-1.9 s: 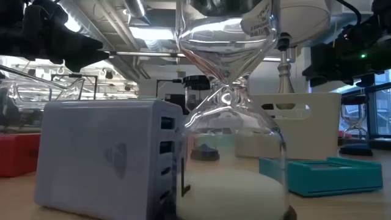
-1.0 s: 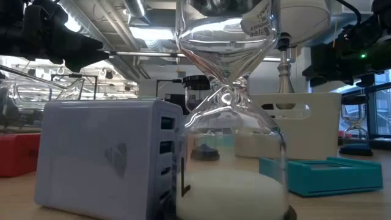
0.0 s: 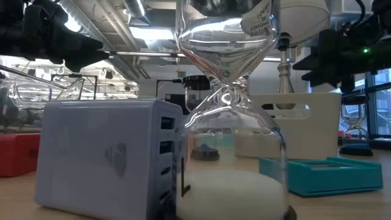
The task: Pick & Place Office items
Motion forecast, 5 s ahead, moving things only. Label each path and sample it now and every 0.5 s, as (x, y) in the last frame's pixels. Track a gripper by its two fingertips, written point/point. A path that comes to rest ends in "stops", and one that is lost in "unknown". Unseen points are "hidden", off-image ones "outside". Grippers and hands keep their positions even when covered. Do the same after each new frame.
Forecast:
robot's left gripper: (109, 56)/(103, 46) (109, 36)/(103, 23) (106, 29)/(105, 16) (100, 43)/(105, 31) (100, 43)/(105, 31) (101, 47)/(106, 35) (101, 48)/(106, 37) (101, 51)/(107, 40) stops
robot's right gripper: (292, 64)/(301, 74) (291, 60)/(297, 73) (291, 62)/(299, 74) (291, 60)/(299, 73) (285, 68)/(296, 77) (278, 93)/(293, 100) (271, 104)/(288, 104) (273, 120)/(292, 121) (276, 129)/(294, 129) (281, 130)/(292, 130) (283, 130)/(290, 129)

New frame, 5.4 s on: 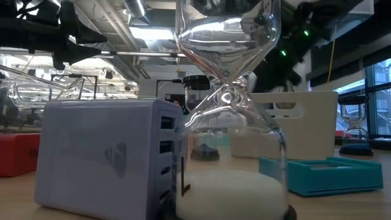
robot's right gripper: (248, 89)/(254, 90) (223, 98)/(229, 99) (223, 112)/(229, 112) (227, 117)/(233, 117) (228, 117)/(234, 117) (230, 119)/(235, 118) (228, 90)/(234, 89) (277, 66)/(281, 75) (313, 76)/(321, 86) (326, 92)/(334, 96) (341, 99)/(346, 101)

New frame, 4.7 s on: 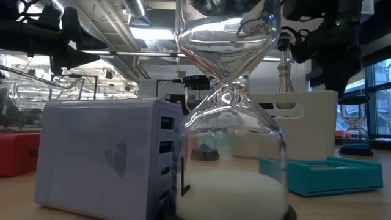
small hourglass with blue sand: (355, 125) (356, 125) (362, 125) (360, 118) (333, 114) (301, 112) (269, 110) (265, 118) (261, 126) stops
robot's right gripper: (333, 96)/(339, 100) (343, 100)/(348, 101) (365, 115)/(369, 112) (364, 110)/(366, 109) (310, 60)/(316, 63) (289, 73)/(289, 74) (269, 96)/(268, 94) (262, 107)/(260, 105) (264, 107)/(260, 105) (288, 67)/(282, 66) (336, 56)/(330, 59)

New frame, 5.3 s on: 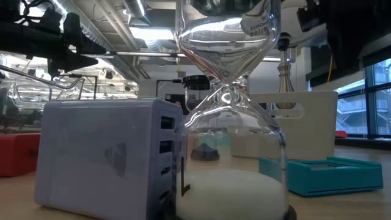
small hourglass with orange sand: hidden hidden hidden hidden hidden hidden hidden (373, 86) (299, 65) (290, 109) (285, 112)
robot's right gripper: (349, 66)/(346, 71) (375, 59)/(384, 66) outside outside outside outside outside (379, 28)/(382, 40) (302, 53)/(305, 58) (292, 92)/(291, 92) (283, 95)/(283, 93)

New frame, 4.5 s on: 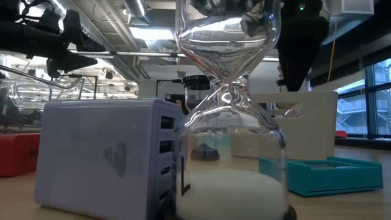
small hourglass with orange sand: (290, 109) (285, 112) (287, 115) (287, 120) (284, 126) (283, 129) stops
robot's left gripper: (98, 61)/(106, 50) (98, 61)/(106, 50) (99, 61)/(106, 50) (99, 61)/(106, 50) (99, 61)/(106, 50) (99, 61)/(106, 49) (108, 45)/(108, 29) (120, 44)/(120, 27) (134, 46)/(136, 32) stops
robot's right gripper: (292, 92)/(291, 92) (283, 95)/(283, 93) (295, 109)/(294, 105) (287, 98)/(288, 97) (291, 109)/(292, 105) (293, 102)/(294, 97) (277, 59)/(279, 58) (273, 53)/(275, 54) (244, 36)/(247, 44) (217, 29)/(212, 46) (198, 34)/(189, 53)

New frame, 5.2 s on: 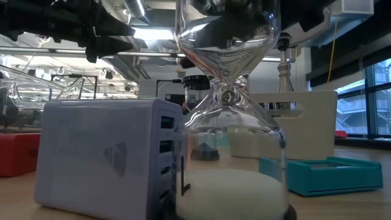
beige plastic bin: (284, 126) (284, 126) (284, 126) (284, 126) (284, 126) (284, 126) (284, 126) (284, 126) (284, 126) (280, 126) (274, 127)
small hourglass with orange sand: (282, 129) (282, 129) (282, 129) (282, 129) (282, 129) (282, 129) (282, 129) (282, 129) (282, 129) (278, 129) (270, 130)
small hourglass with dark sand: (201, 118) (201, 118) (201, 118) (200, 118) (202, 103) (227, 57) (260, 74) (268, 99) (271, 110) (269, 116) (267, 116)
robot's right gripper: (191, 51)/(181, 68) (185, 73)/(179, 81) (194, 86)/(190, 96) (193, 89)/(191, 97) (189, 75)/(190, 86) (225, 25)/(228, 35) (252, 56)/(256, 63) (257, 84)/(262, 90) (256, 87)/(262, 92) (252, 90)/(257, 97) (250, 90)/(255, 96)

